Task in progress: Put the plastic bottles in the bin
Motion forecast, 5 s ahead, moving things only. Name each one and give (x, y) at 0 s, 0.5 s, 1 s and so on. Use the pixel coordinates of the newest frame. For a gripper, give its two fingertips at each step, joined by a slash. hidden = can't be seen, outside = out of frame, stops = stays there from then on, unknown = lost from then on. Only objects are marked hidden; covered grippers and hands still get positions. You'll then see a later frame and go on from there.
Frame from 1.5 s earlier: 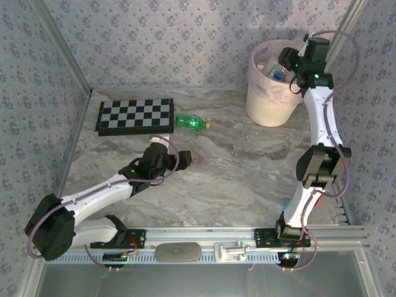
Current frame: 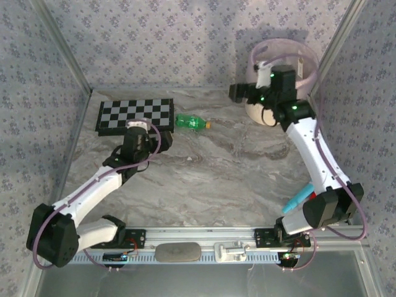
green plastic bottle: (192, 122) (192, 122) (192, 122) (187, 120) (185, 119) (196, 100) (207, 80) (226, 64) (258, 53) (266, 53) (264, 56)
robot's left gripper: (146, 136)/(166, 131) (130, 150)/(148, 141) (123, 156)/(140, 145) (125, 157)/(141, 146) (125, 157)/(141, 146) (125, 157)/(141, 146) (129, 155)/(144, 144) (133, 155)/(148, 145) (131, 155)/(147, 145) (129, 158)/(145, 148) (128, 158)/(145, 148)
robot's right gripper: (232, 84)/(253, 82) (198, 115)/(215, 109) (185, 122)/(201, 113) (185, 131)/(199, 120) (182, 127)/(196, 118) (183, 124)/(193, 119) (188, 98)/(199, 92) (228, 64)/(242, 63) (258, 50)/(271, 54) (259, 50)/(273, 56) (261, 39)/(282, 48)

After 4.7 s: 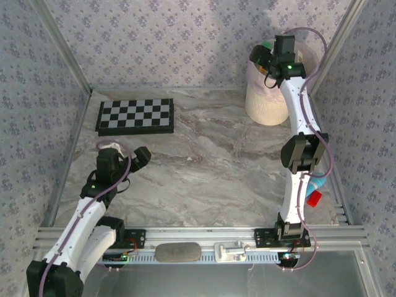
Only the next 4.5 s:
robot's left gripper: (129, 158)/(145, 148) (128, 158)/(144, 148) (115, 158)/(133, 147) (101, 151)/(123, 141) (100, 150)/(122, 143) (113, 141)/(135, 140) (106, 143)/(127, 139) stops
robot's right gripper: (257, 49)/(274, 57) (264, 35)/(287, 44) (256, 93)/(281, 94) (258, 150)/(280, 149) (259, 143)/(281, 143) (260, 139)/(281, 139) (265, 139)/(287, 140) (259, 139)/(280, 138) (271, 137)/(292, 140) (267, 139)/(288, 142)

